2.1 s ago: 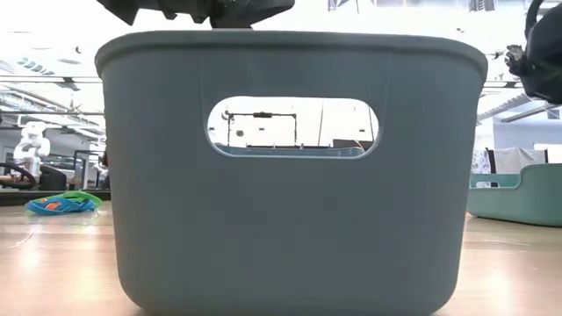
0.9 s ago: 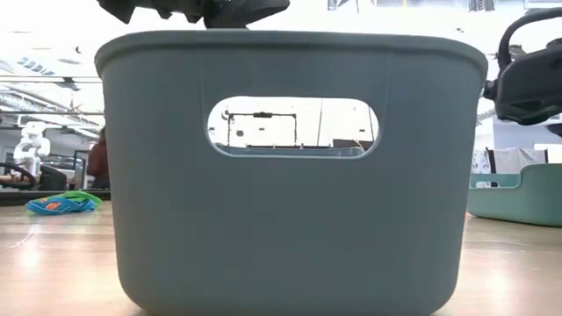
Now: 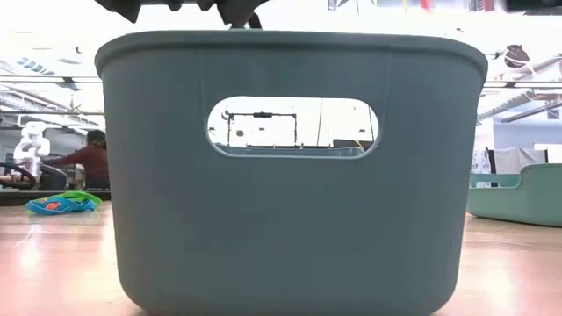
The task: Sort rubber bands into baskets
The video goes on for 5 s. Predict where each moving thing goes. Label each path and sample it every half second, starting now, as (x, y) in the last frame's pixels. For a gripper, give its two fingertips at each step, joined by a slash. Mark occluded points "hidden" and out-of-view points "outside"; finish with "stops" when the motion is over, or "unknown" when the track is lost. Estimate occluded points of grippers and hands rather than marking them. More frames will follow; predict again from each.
red rubber band: (428, 3) hidden hidden hidden (227, 18) (233, 85) hidden hidden hidden hidden hidden
left gripper: (277, 0)/(268, 0) outside outside outside (220, 2)/(213, 0) (214, 40)/(198, 39) outside outside outside outside outside

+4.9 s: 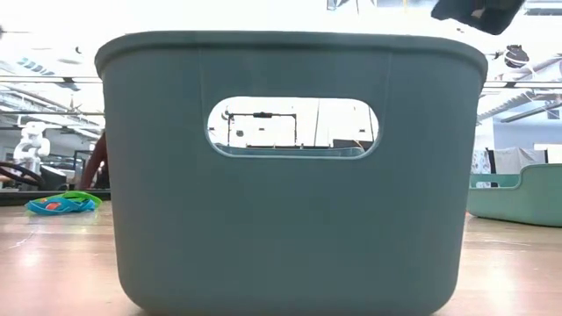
left gripper: outside outside (230, 46)/(206, 57) (240, 53)/(217, 64) (241, 54)/(220, 66) (241, 54)/(220, 66) (258, 47)/(237, 64) (278, 37)/(259, 61) (301, 30)/(287, 65) (325, 24)/(315, 69) (330, 16)/(322, 70)
right gripper: outside (369, 75)/(404, 75) (386, 132)/(426, 132) (408, 183)/(441, 183) (427, 211)/(450, 211) (437, 215)/(446, 215) (435, 176)/(440, 176) (430, 127)/(436, 127) (398, 87)/(402, 88) (365, 47)/(369, 49) (354, 32)/(358, 36)

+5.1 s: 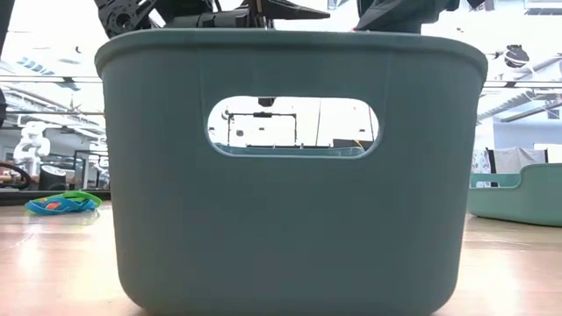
pink rubber band: (355, 38) (354, 37) (356, 34) hidden hidden hidden (151, 26) hidden hidden hidden hidden
left gripper: (330, 15)/(322, 70) (331, 15)/(322, 70) (332, 32)/(326, 61) (332, 35)/(329, 49) (332, 37)/(331, 42) (227, 26)/(220, 29) (160, 19)/(149, 21) outside outside outside outside
right gripper: (353, 31)/(357, 34) (353, 30)/(357, 33) (353, 27)/(357, 31) (351, 32)/(354, 35) (349, 35)/(353, 43) (353, 33)/(358, 52) (346, 31)/(354, 58) (325, 23)/(337, 57) (317, 27)/(329, 64) (319, 112)/(342, 129) (312, 189)/(341, 191)

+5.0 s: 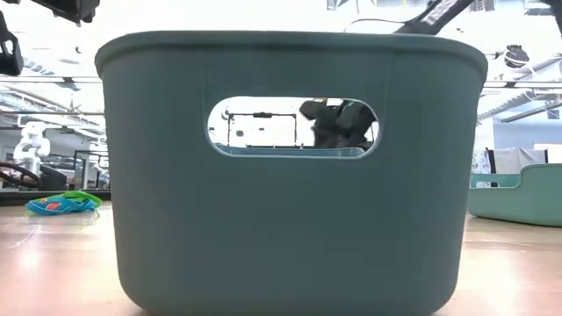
left gripper: outside outside outside outside (230, 0)/(224, 42) (245, 14)/(238, 54) (264, 8)/(260, 53) (272, 9)/(266, 54) (273, 11)/(268, 56) (274, 15)/(269, 58) (274, 16)/(269, 58)
right gripper: (312, 189)/(341, 191) (303, 209)/(327, 211) (306, 215)/(311, 215) (299, 144)/(304, 146) (292, 74)/(296, 76) (282, 34)/(285, 37) (284, 22)/(287, 26) (285, 26)/(289, 29) (287, 25)/(291, 28) (284, 28)/(287, 32) (284, 31)/(287, 35)

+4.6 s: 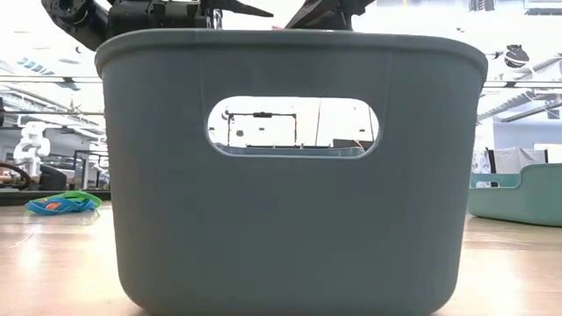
orange rubber band: (286, 34) hidden hidden hidden hidden (271, 10) hidden hidden hidden hidden hidden
left gripper: (274, 16)/(269, 58) (274, 16)/(269, 58) (279, 21)/(275, 51) (285, 28)/(283, 41) (283, 25)/(282, 29) (262, 0)/(263, 2) outside outside outside outside outside
right gripper: (283, 29)/(286, 32) (284, 32)/(288, 35) (284, 32)/(288, 36) (284, 32)/(288, 36) (286, 27)/(288, 37) (292, 8)/(293, 38) (301, 21)/(306, 50) (295, 26)/(302, 54) (293, 28)/(300, 56) (292, 30)/(300, 58) (302, 60)/(315, 83)

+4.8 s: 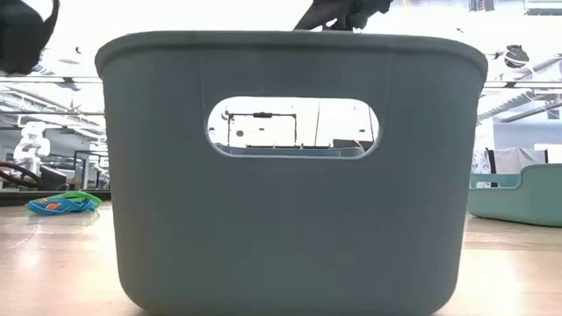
left gripper: outside outside (215, 51)/(193, 66) (216, 51)/(195, 66) (217, 51)/(195, 66) (217, 51)/(195, 66) (217, 51)/(195, 66) (217, 51)/(195, 66) (234, 25)/(228, 43) (260, 3)/(267, 10) (274, 0)/(282, 6)
right gripper: (291, 32)/(300, 60) (320, 102)/(336, 118) (348, 172)/(372, 177) (363, 210)/(385, 210) (371, 213)/(385, 213) (364, 209)/(383, 209) (365, 215)/(378, 215) (367, 214)/(372, 214) (358, 112)/(363, 113) (327, 17)/(332, 18) outside

